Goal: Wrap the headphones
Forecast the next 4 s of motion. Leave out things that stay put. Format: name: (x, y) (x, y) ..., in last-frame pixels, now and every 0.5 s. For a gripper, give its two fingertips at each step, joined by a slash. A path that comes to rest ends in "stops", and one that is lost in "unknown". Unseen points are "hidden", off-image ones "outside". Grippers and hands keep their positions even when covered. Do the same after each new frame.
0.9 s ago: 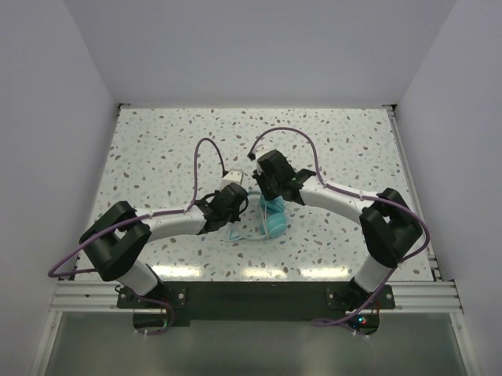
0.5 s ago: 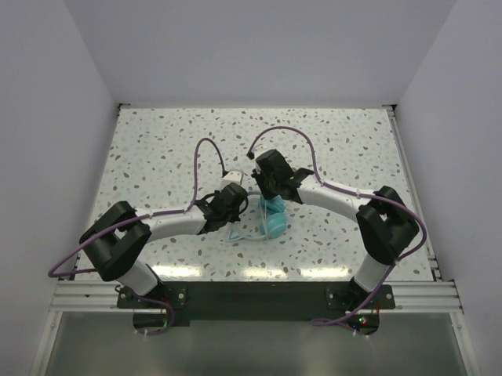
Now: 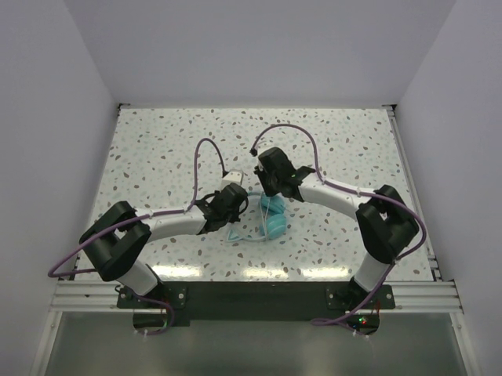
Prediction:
robot's left gripper: (232, 210)/(234, 210) (232, 211)/(234, 211) (233, 212)/(234, 212) (232, 211)/(236, 212) (233, 206)/(241, 207) (229, 199)/(239, 200) (222, 187)/(238, 188) (209, 190)/(229, 191) (203, 198)/(222, 200)
robot's right gripper: (266, 187)/(269, 185) (264, 187)/(267, 185) (260, 188)/(264, 187) (252, 176)/(259, 173) (252, 176)/(263, 171) (258, 167)/(271, 162) (277, 165)/(304, 160) (303, 193)/(331, 190) (309, 206)/(337, 204)

